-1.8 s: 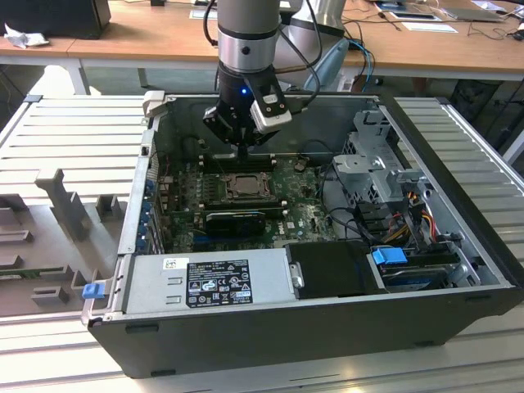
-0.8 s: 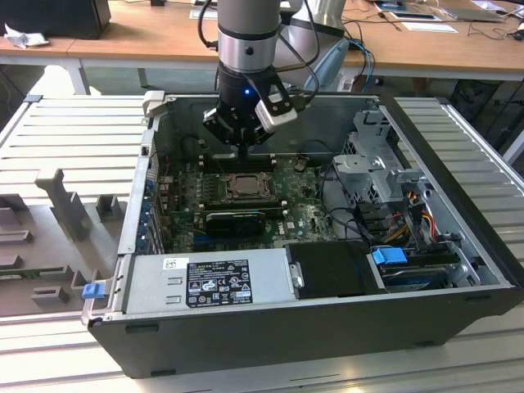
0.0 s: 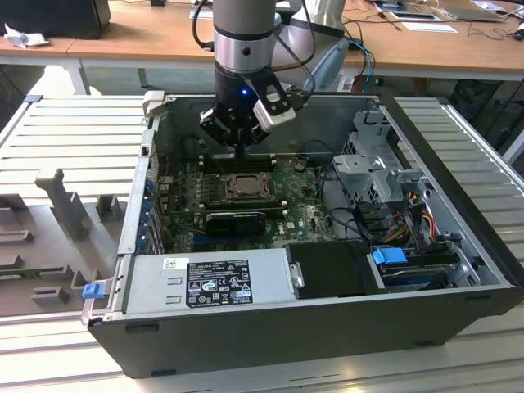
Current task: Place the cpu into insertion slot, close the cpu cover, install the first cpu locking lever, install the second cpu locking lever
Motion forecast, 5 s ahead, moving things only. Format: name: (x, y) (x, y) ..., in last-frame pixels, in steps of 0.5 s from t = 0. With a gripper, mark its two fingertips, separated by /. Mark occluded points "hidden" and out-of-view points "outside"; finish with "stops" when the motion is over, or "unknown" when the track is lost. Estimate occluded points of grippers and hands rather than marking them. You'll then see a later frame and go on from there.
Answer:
gripper: (240, 162)/(240, 162) (234, 163)/(233, 163) (230, 163)/(230, 163) (226, 163)/(226, 163) (223, 164)/(222, 164) (217, 164)/(217, 164) (211, 163)/(210, 163) (206, 163)/(206, 163) (205, 160)/(204, 160) (205, 158)/(205, 158) (208, 158)/(208, 158)

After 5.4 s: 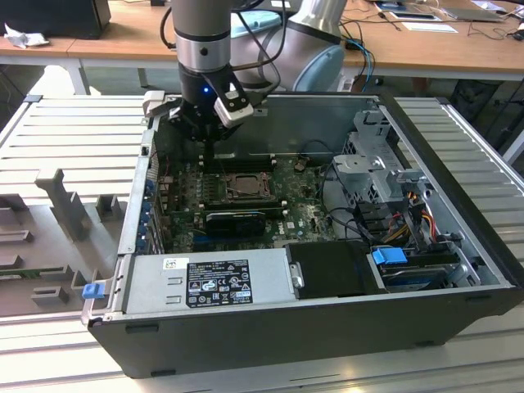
metal cpu locking lever: (222, 166) (222, 166) (223, 165) (223, 165) (224, 165) (225, 164) (226, 164) (229, 164) (235, 165) (240, 166) (242, 166)
gripper: (210, 158)/(209, 158) (212, 158)/(212, 158) (213, 158)/(213, 158) (214, 158)/(214, 158) (216, 158)/(216, 158) (218, 158)/(218, 158) (221, 158)/(221, 158) (223, 158)/(223, 159) (226, 159)/(226, 159) (230, 160)/(229, 160) (231, 160)/(231, 160)

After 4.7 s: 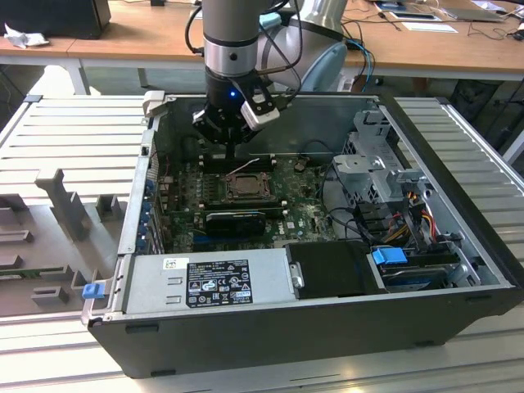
gripper: (230, 160)/(230, 160) (232, 159)/(232, 159) (234, 158)/(234, 158) (236, 160)/(235, 160) (239, 161)/(239, 161) (243, 162)/(243, 162) (245, 162)/(245, 162) (248, 163)/(248, 163) (251, 166)/(251, 166) stops

